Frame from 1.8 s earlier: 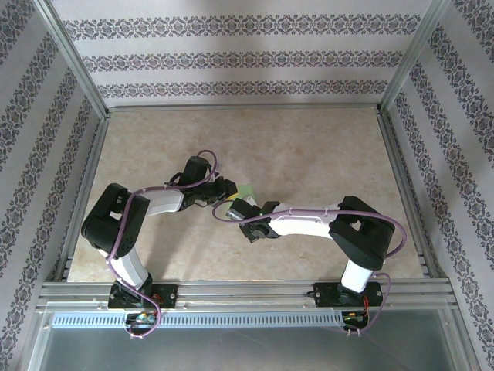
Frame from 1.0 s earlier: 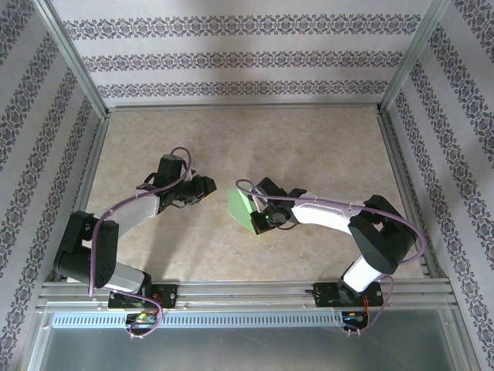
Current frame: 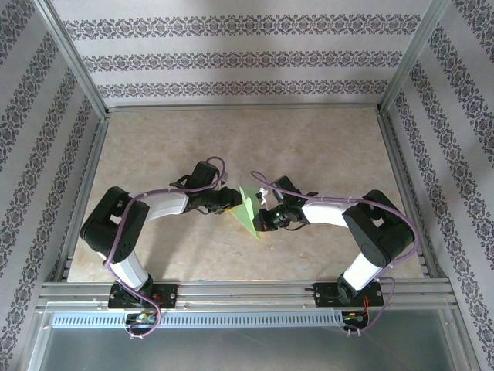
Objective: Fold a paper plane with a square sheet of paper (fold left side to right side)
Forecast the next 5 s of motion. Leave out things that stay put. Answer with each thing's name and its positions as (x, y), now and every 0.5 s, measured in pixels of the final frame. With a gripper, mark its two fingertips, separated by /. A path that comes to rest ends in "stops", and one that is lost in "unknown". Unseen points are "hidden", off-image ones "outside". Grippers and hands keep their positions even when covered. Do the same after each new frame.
robot's left gripper: (236, 206)/(242, 203) (241, 203)/(248, 200) (241, 203)/(248, 200) (240, 203)/(247, 200) (240, 203)/(247, 200) (240, 203)/(247, 200) (240, 203)/(247, 200) (240, 203)/(247, 200) (240, 203)/(247, 200) (238, 202)/(248, 199) (246, 194)/(249, 193)
robot's right gripper: (254, 227)/(254, 227) (254, 228)/(254, 228) (254, 229)/(254, 229) (251, 224)/(257, 224) (252, 212)/(259, 213) (251, 215)/(252, 215) (255, 215)/(256, 215) stops

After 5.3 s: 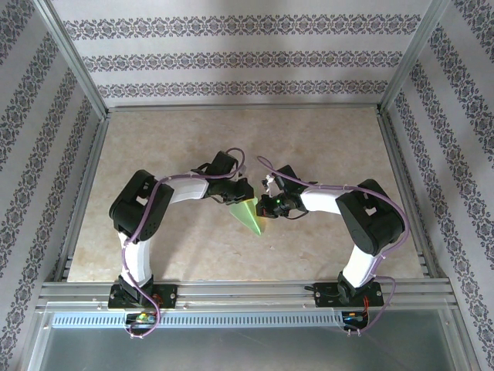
robot's right gripper: (257, 214)/(257, 214) (257, 214)/(257, 214) (257, 213)/(259, 214) (261, 198)/(267, 200) (256, 224)/(256, 224) (254, 228)/(255, 228) (254, 231)/(254, 231) (254, 231)/(255, 231) (254, 232)/(255, 232) (254, 225)/(255, 226) (252, 224)/(252, 225)

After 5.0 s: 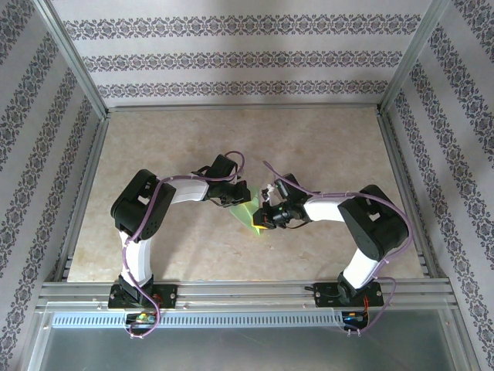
robot's right gripper: (252, 224)/(252, 224) (252, 227)/(252, 227) (252, 228)/(252, 228) (249, 220)/(250, 221) (249, 223)/(250, 223) (250, 226)/(251, 226) (250, 228)/(251, 229) (249, 232)/(250, 232) (250, 234)/(250, 234) (251, 236)/(252, 236) (253, 238)/(253, 238)

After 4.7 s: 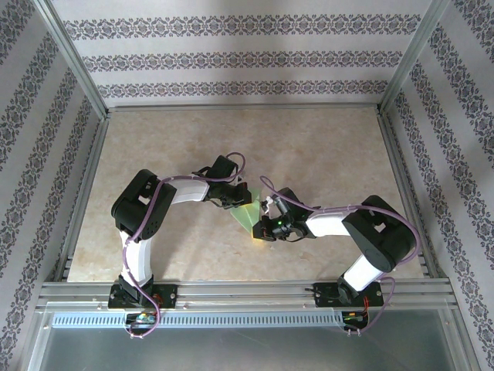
robot's left gripper: (250, 203)/(250, 202) (250, 203)/(250, 202) (250, 202)/(250, 202) (250, 202)/(250, 202) (250, 202)/(250, 202) (250, 201)/(250, 201) (256, 208)/(256, 208) (254, 206)/(254, 206) (247, 197)/(247, 197) (229, 178)/(230, 178) (244, 188)/(244, 188)
robot's right gripper: (252, 236)/(253, 237) (255, 241)/(255, 241) (256, 229)/(256, 229) (251, 221)/(252, 221) (253, 223)/(253, 223) stops

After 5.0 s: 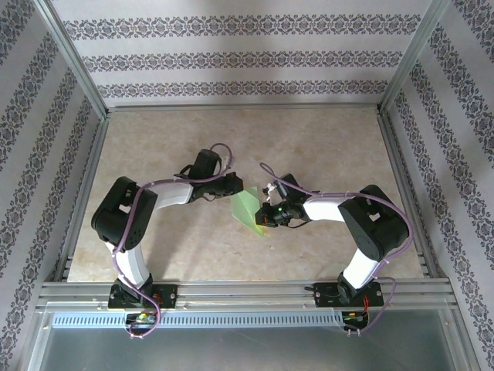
robot's left gripper: (243, 187)/(243, 187) (248, 199)/(248, 199) (248, 199)/(248, 199) (248, 199)/(248, 199) (248, 199)/(248, 199) (248, 199)/(248, 199) (248, 199)/(248, 199) (248, 199)/(248, 199) (246, 182)/(251, 181) (221, 186)/(230, 183) (220, 187)/(229, 184)
robot's right gripper: (256, 223)/(257, 223) (257, 223)/(257, 223) (250, 210)/(251, 210) (247, 211)/(248, 211) (252, 219)/(252, 219) (259, 229)/(260, 229) (263, 235)/(263, 235) (267, 240)/(268, 240) (268, 213)/(275, 215) (255, 202)/(262, 203) (253, 199)/(257, 200)

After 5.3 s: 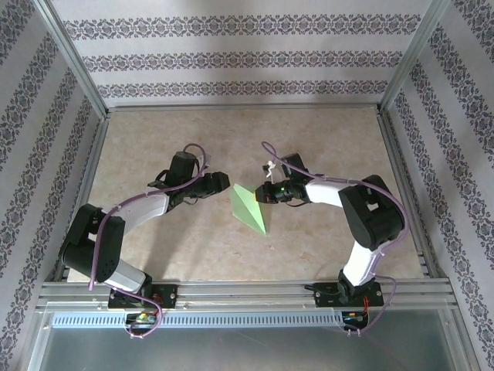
green paper sheet: (248, 206) (259, 170) (254, 167) (249, 164) (249, 164) (251, 165) (254, 165) (257, 180) (260, 194) (261, 202) (260, 200)
robot's left gripper: (220, 187)/(230, 183) (226, 166)/(232, 162) (245, 165)/(248, 162) (246, 161)/(246, 161) (245, 159)/(245, 159) (247, 160)/(247, 160) (231, 158)/(235, 157) (183, 162)/(194, 160) (178, 166)/(190, 164) (191, 176)/(204, 173) (221, 196)/(232, 191)
robot's right gripper: (254, 198)/(255, 198) (260, 167)/(260, 167) (256, 162)/(256, 162) (258, 162)/(261, 163) (261, 180)/(271, 185) (253, 170)/(256, 172) (259, 172)/(260, 172) (259, 188)/(260, 187) (256, 209)/(260, 202) (253, 204)/(269, 194) (285, 189)/(306, 194)

